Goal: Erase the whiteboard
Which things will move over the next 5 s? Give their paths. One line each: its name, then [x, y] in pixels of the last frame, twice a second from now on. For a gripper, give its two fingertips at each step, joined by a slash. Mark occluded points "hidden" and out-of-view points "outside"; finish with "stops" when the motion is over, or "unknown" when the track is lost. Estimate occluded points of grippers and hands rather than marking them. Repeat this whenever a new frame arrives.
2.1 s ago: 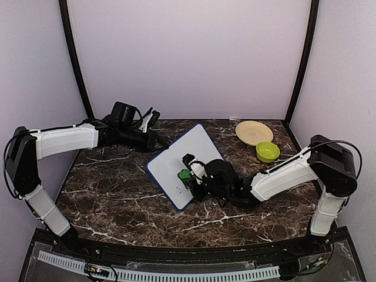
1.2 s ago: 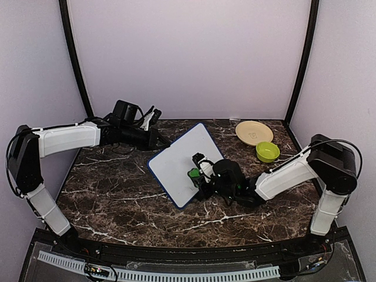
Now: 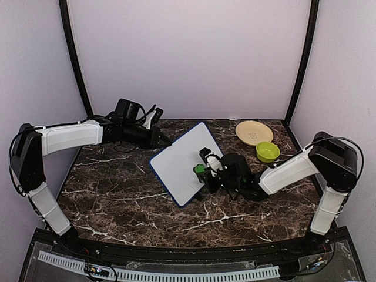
green bone-shaped eraser: [200, 174] [206, 168] [192, 172] [200, 174] [209, 166] [204, 165] [197, 166] [208, 161] [205, 165] [195, 171] [194, 173]
robot's right gripper: [200, 173]/[203, 171] [206, 168]/[209, 165] [187, 172]/[191, 170] [201, 173]/[204, 170] [209, 164]/[212, 163] [200, 165]/[204, 163] [195, 166]/[198, 164] [208, 161]/[211, 160] [205, 164]/[208, 163] [190, 173]/[193, 171] [190, 175]/[193, 173]

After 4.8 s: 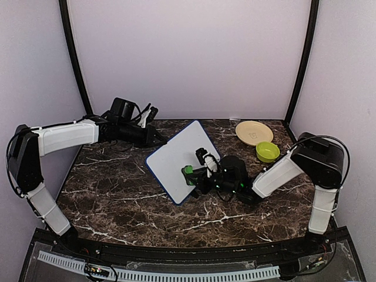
green bone-shaped eraser: [189, 175] [200, 169] [207, 161] [206, 160] [186, 172] [199, 167] [205, 163] [203, 161] [184, 169] [172, 165] [166, 164]
robot's right gripper: [187, 175]/[190, 173] [199, 168]/[202, 167] [205, 161]/[208, 160] [203, 160]/[206, 159] [185, 171]/[188, 169] [199, 165]/[202, 164] [208, 161]/[211, 160] [202, 160]/[205, 159] [177, 179]/[180, 176] [170, 161]/[174, 158] [164, 165]/[167, 162]

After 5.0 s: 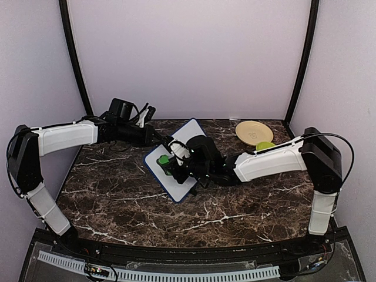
green bone-shaped eraser: [165, 164] [188, 148] [203, 149] [207, 154] [209, 154] [200, 155] [193, 154] [205, 153] [218, 183] [216, 197] [214, 199]
robot's left gripper: [164, 141]/[165, 141] [164, 141]/[165, 141] [164, 141]/[165, 141] [164, 141]/[165, 141] [165, 141]/[165, 141] [165, 141]/[165, 141] [164, 141]/[167, 141] [155, 139]/[168, 136] [131, 131]/[144, 124] [131, 140]/[144, 133] [130, 141]/[144, 134]
robot's right gripper: [164, 165]/[167, 162] [187, 148]/[190, 146] [202, 149]/[205, 148] [204, 155]/[207, 153] [209, 153]/[212, 152] [195, 156]/[198, 154] [191, 153]/[194, 151] [203, 151]/[206, 148] [218, 188]/[221, 186] [214, 198]/[221, 194] [209, 185]/[223, 177]

